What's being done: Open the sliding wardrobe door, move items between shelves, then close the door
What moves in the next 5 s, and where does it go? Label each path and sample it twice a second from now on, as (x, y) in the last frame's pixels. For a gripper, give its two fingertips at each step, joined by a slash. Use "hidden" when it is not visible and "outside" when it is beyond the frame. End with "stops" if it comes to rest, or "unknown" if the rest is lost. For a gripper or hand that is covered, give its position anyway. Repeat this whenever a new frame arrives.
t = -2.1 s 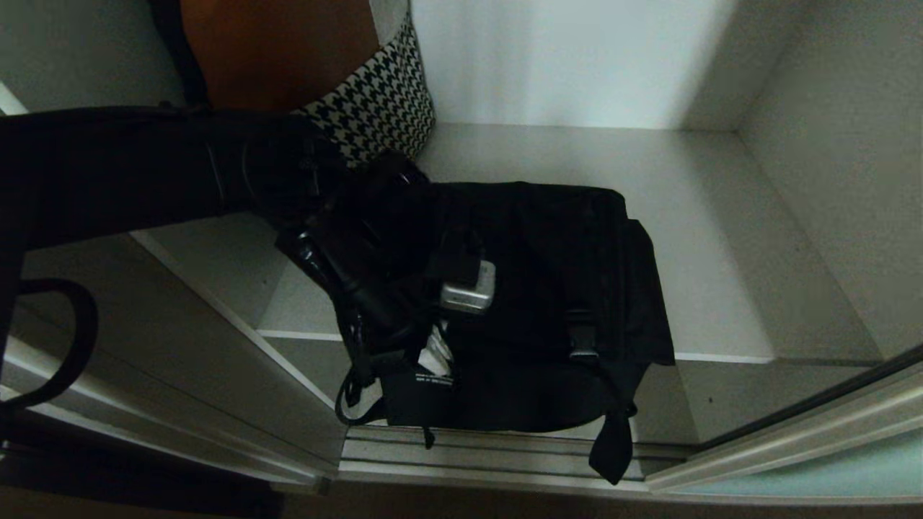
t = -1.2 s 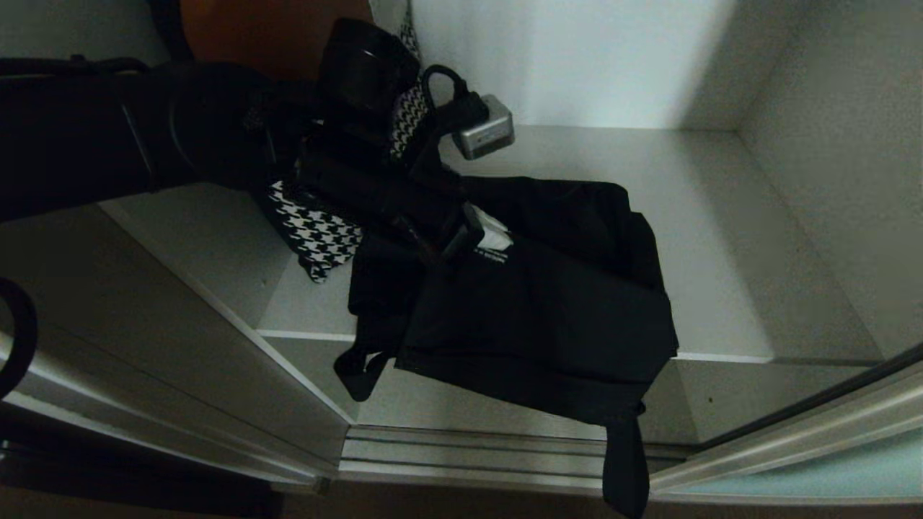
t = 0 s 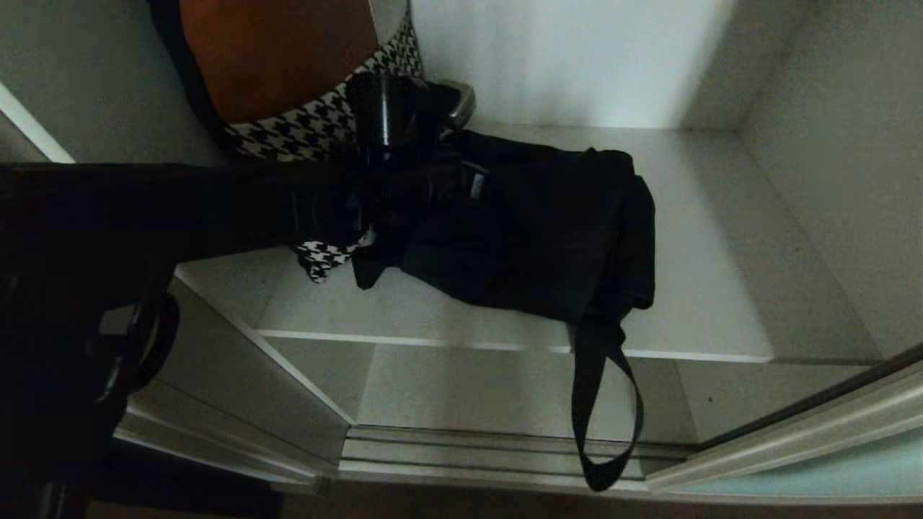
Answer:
black shoulder bag with white logo: (511, 235) (503, 206) (502, 196) stops
black bag with buckle: (508, 223) (506, 203) (508, 191) stops
left gripper: (483, 187)/(487, 174) (468, 184)/(471, 171) (465, 180)/(466, 167) (463, 175)/(464, 157) (470, 147)/(469, 122) (476, 114)/(472, 80) (414, 113)/(410, 50) (254, 212)/(240, 177) (136, 285)/(115, 271) outside outside

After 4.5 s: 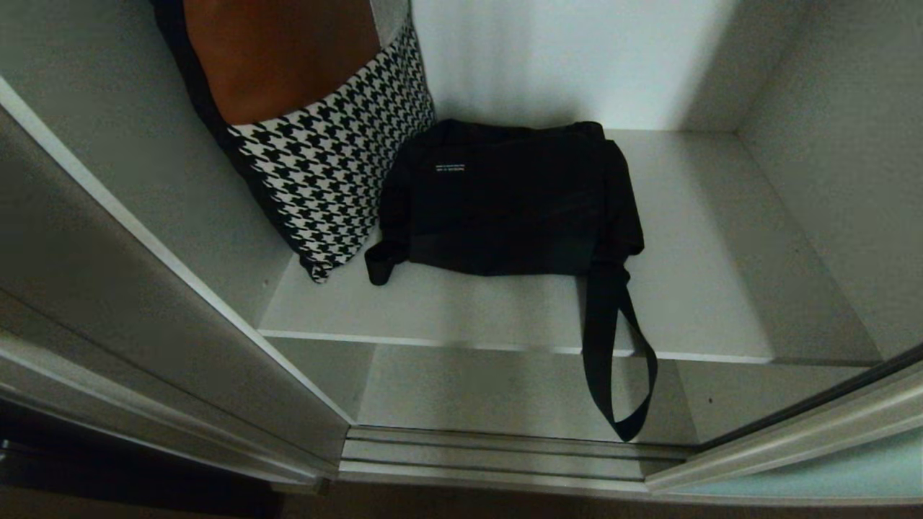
black shoulder bag with white logo: (505, 199) (505, 199) (505, 199) (505, 199) (503, 190) (501, 173) (499, 150) stops
black bag with buckle: (509, 195) (509, 195) (509, 195) (509, 195) (508, 186) (505, 169) (503, 147) stops
light blue sliding wardrobe door: (844, 454) (844, 454) (844, 454) (844, 454) (843, 437) (841, 406) (836, 353) stops

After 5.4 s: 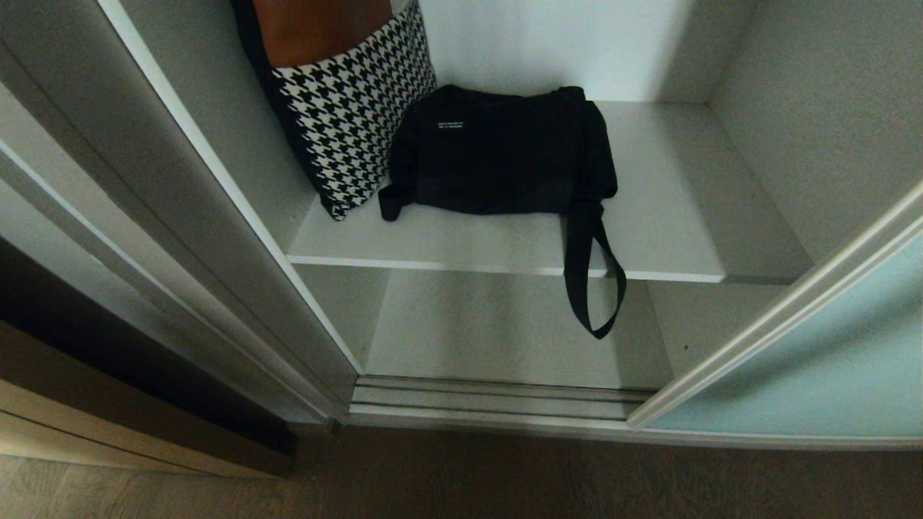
light blue sliding wardrobe door: (836, 353) (836, 353) (836, 353) (836, 353) (836, 353) (836, 353) (836, 351) (832, 338) (827, 319) (824, 311) (824, 310)

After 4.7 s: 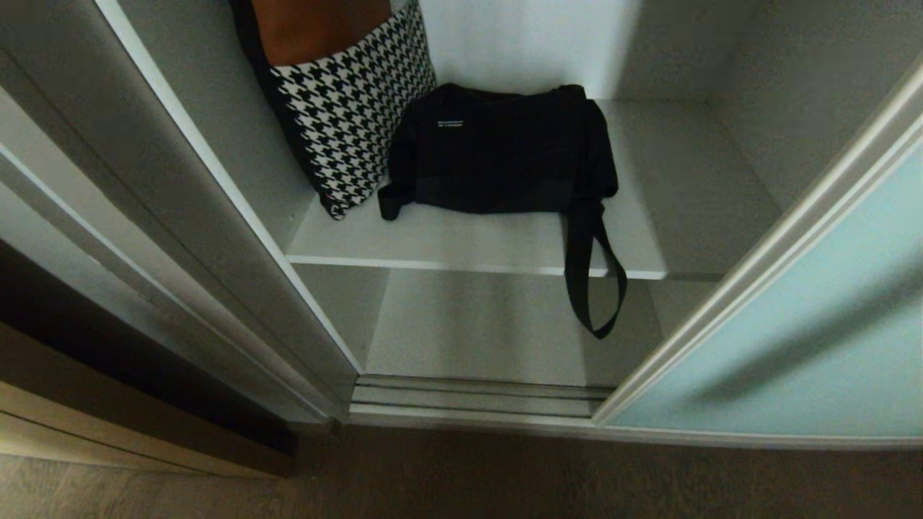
light blue sliding wardrobe door: (824, 310) (824, 310) (824, 310) (824, 309) (822, 302) (813, 277) (792, 254) (769, 233) (730, 221) (701, 216) (690, 214)
right gripper: outside outside outside outside outside outside outside (737, 41)/(743, 18) (761, 10)/(770, 0) outside outside

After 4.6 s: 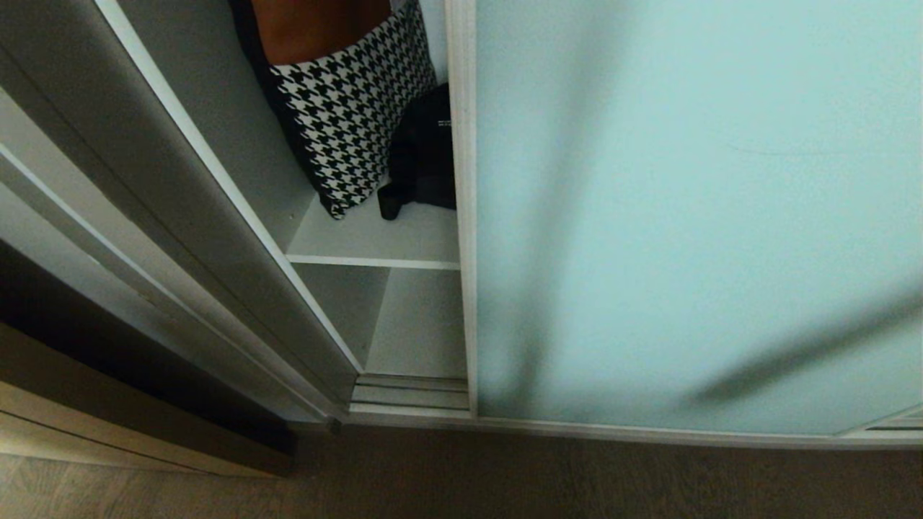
light blue sliding wardrobe door: (695, 215) (688, 213) (681, 212) stops

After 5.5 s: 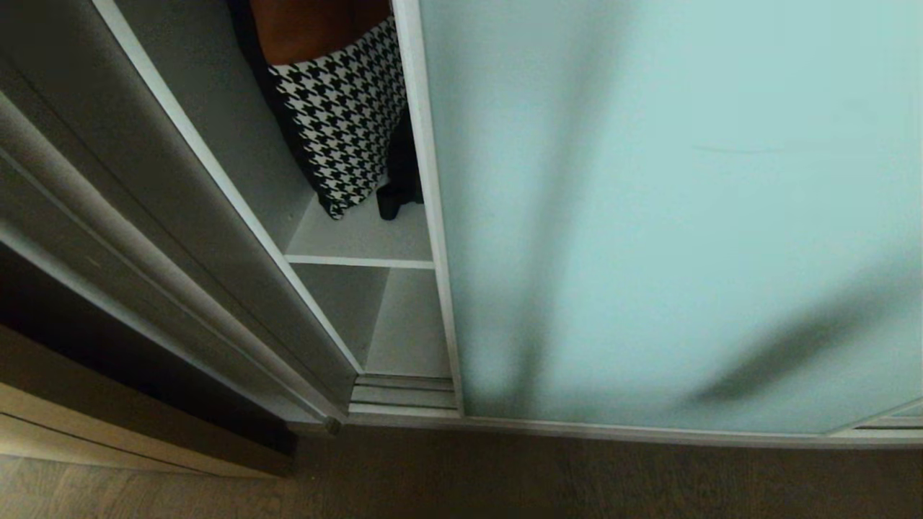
light blue sliding wardrobe door: (675, 211) (675, 211) (655, 208) (612, 202) (579, 197) (552, 193) (534, 191) stops

